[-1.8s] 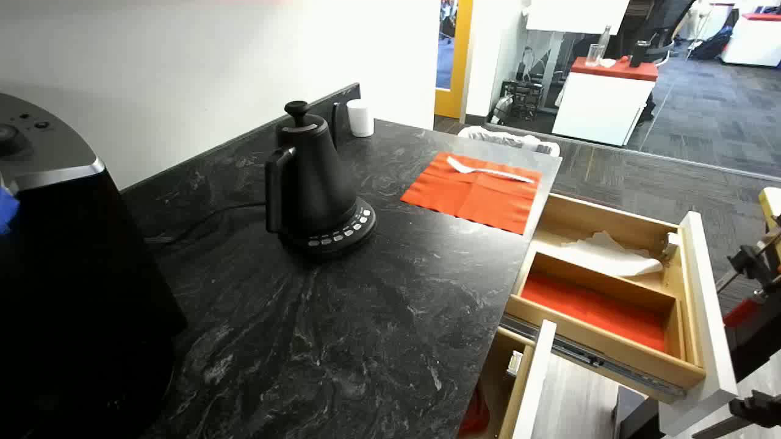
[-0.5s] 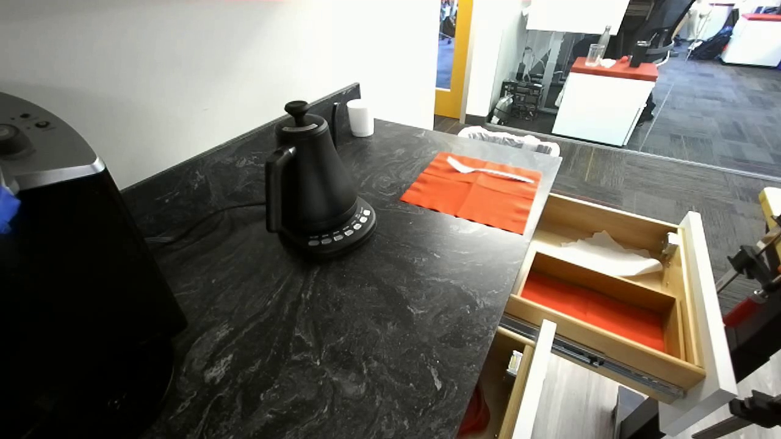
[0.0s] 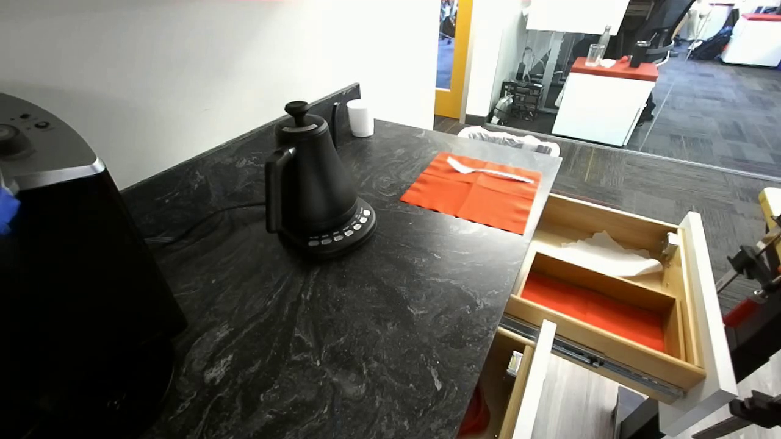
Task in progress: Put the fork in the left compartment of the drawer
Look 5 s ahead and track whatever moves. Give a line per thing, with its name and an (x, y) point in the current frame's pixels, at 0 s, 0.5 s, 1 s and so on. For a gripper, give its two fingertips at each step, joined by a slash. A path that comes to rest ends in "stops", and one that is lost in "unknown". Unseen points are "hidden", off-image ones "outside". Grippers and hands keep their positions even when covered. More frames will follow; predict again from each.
gripper: outside (562, 54)/(553, 66) (549, 94)/(541, 107) (536, 126)/(528, 142) (537, 135)/(528, 151) (535, 135)/(525, 152) (521, 140)/(509, 157) (505, 156)/(494, 173) (498, 157)/(487, 175) (495, 158)/(485, 175) (495, 165)/(490, 173)

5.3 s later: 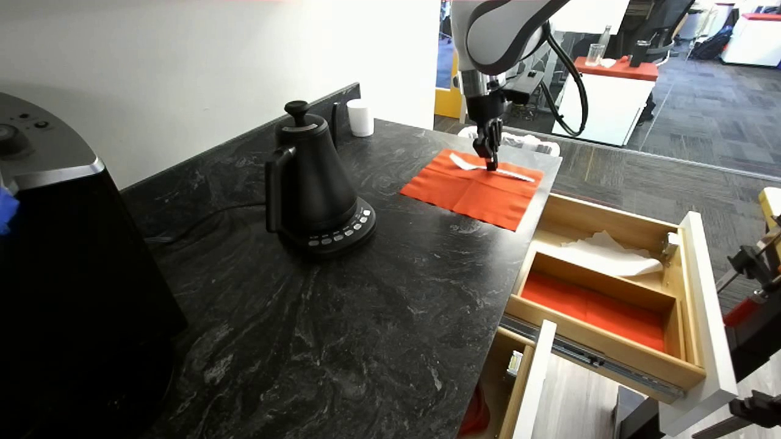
silver fork: (491, 169) (489, 167) (491, 164) (500, 162) (507, 162) (530, 167) (573, 183) (634, 214) (671, 235) (655, 243) (648, 250)
gripper: (494, 168)/(493, 170) (493, 167)/(492, 168) (490, 161)/(489, 162) (505, 162)/(505, 163) (505, 162)/(504, 163) (530, 162)/(529, 163) (572, 181)/(571, 182) (648, 216)/(648, 218) (669, 235)/(669, 236) (649, 240)/(649, 242) (650, 250)/(650, 252)

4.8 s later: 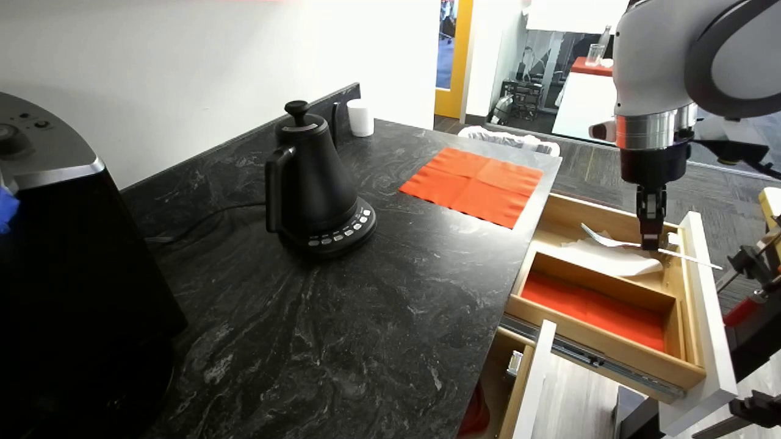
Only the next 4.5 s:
silver fork: (649, 249) (647, 252) (633, 246) (618, 239) (607, 251) (596, 263) (587, 276) (584, 287) stops
gripper: (648, 246)/(648, 248) (648, 251)/(648, 253) (640, 248)/(640, 250) (619, 238)/(619, 240) (602, 237)/(602, 239) (601, 242)/(601, 244) (605, 241)/(604, 246) (609, 233)/(608, 251) (611, 225)/(608, 248) (611, 225)/(608, 248)

